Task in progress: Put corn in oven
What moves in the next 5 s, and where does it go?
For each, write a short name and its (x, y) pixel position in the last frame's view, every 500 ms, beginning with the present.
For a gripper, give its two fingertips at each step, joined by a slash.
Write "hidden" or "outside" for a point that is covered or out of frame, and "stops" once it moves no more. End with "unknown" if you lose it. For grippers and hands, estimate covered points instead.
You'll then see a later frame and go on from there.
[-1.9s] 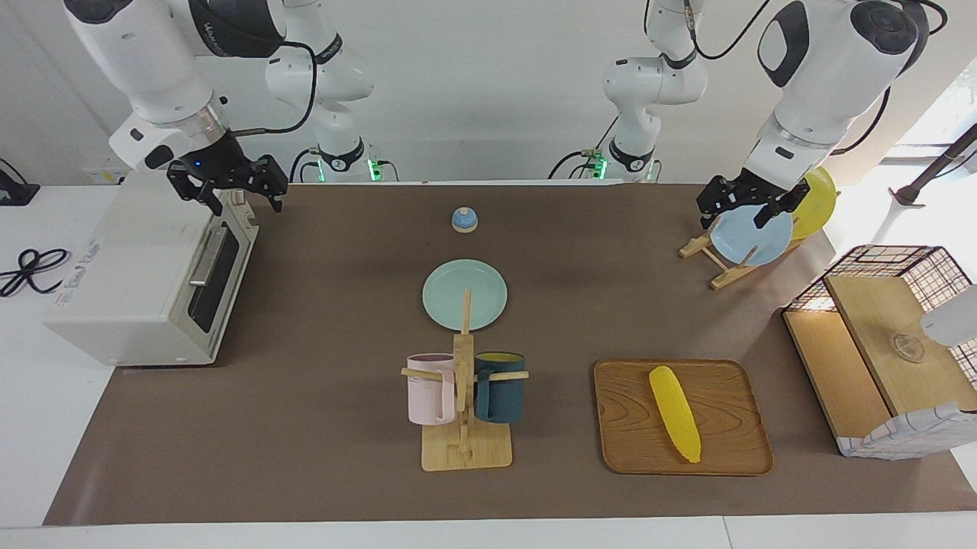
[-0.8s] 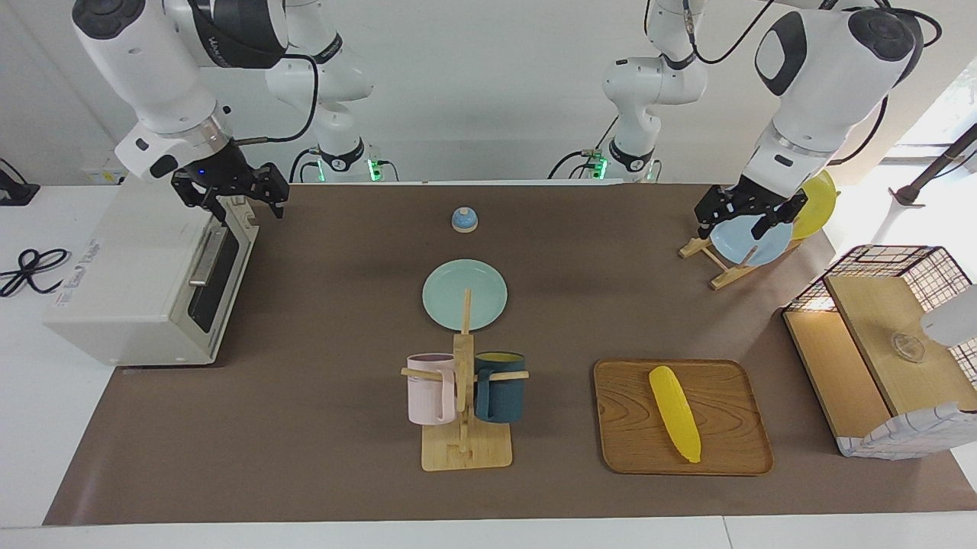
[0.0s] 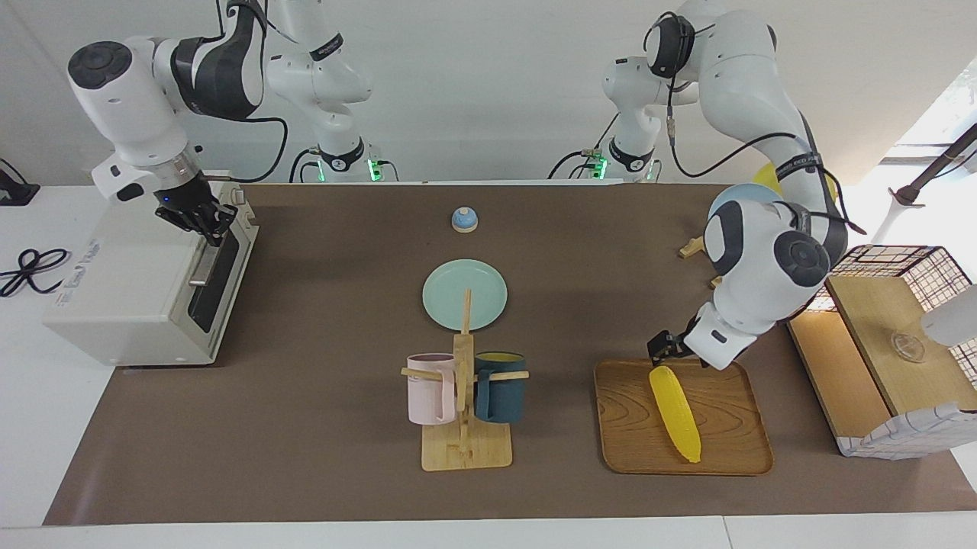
yellow corn cob: (675, 412) (675, 412) (675, 412) (674, 414) (673, 378) (599, 311) (517, 281) (478, 284) (471, 288) stops
oven door with glass window: (221, 282) (221, 282) (221, 282) (224, 282) (241, 286) (258, 295) (263, 298) stops
robot's left gripper: (659, 364)/(704, 364) (655, 403)/(699, 403) (657, 409)/(700, 409) (664, 412)/(690, 413) (663, 383)/(690, 383) (586, 300)/(612, 299) (499, 276)/(523, 276) (462, 279)/(485, 280) (454, 286)/(477, 288) (476, 286)/(517, 287) (579, 281)/(625, 278)
robot's right gripper: (216, 243)/(216, 243) (207, 253)/(207, 253) (207, 254)/(207, 254) (215, 255)/(215, 256) (266, 269)/(266, 269) (301, 290)/(301, 291) (308, 299)/(308, 299) (312, 300)/(313, 300) (338, 297)/(338, 297) (324, 294)/(351, 295) (382, 276)/(427, 274)

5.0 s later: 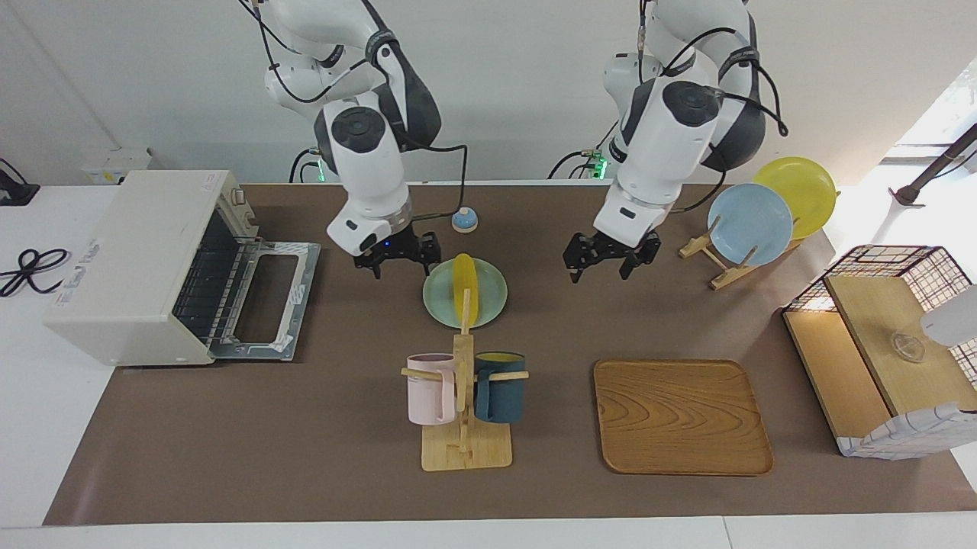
yellow corn cob: (466, 290) (466, 290) (466, 290) (452, 291) (439, 293) (349, 281) (257, 273) (216, 273) stops
pale green plate: (464, 294) (464, 294) (464, 294) (453, 295) (442, 296) (352, 285) (260, 274) (224, 273) (214, 273) stops
robot's left gripper: (577, 281)/(622, 278) (692, 260)/(739, 259) (703, 231)/(751, 230) stops
robot's right gripper: (379, 277)/(425, 274) (490, 280)/(532, 279) (499, 300)/(524, 299) (502, 295)/(504, 295) (482, 291)/(483, 291) (398, 281)/(399, 282) (301, 268)/(302, 268) (262, 266)/(263, 267) (255, 269)/(256, 269) (251, 273)/(252, 273) (243, 273)/(260, 274)

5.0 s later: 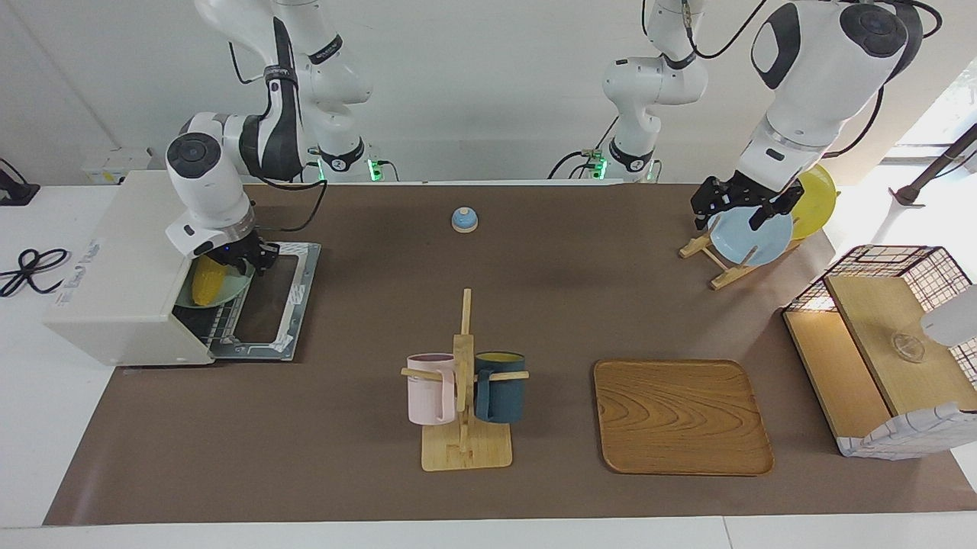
oven door with glass window: (266, 300) (266, 300) (266, 300) (261, 298) (249, 292) (238, 287) (228, 283) stops
robot's right gripper: (243, 273)/(260, 274) (283, 279)/(286, 279) (318, 310)/(319, 310) (314, 313)/(315, 313) (308, 309)/(308, 309) (278, 285)/(279, 285) (220, 264)/(220, 264) (211, 254)/(221, 253) (217, 245)/(248, 243) (236, 230)/(289, 223) (235, 231)/(290, 223)

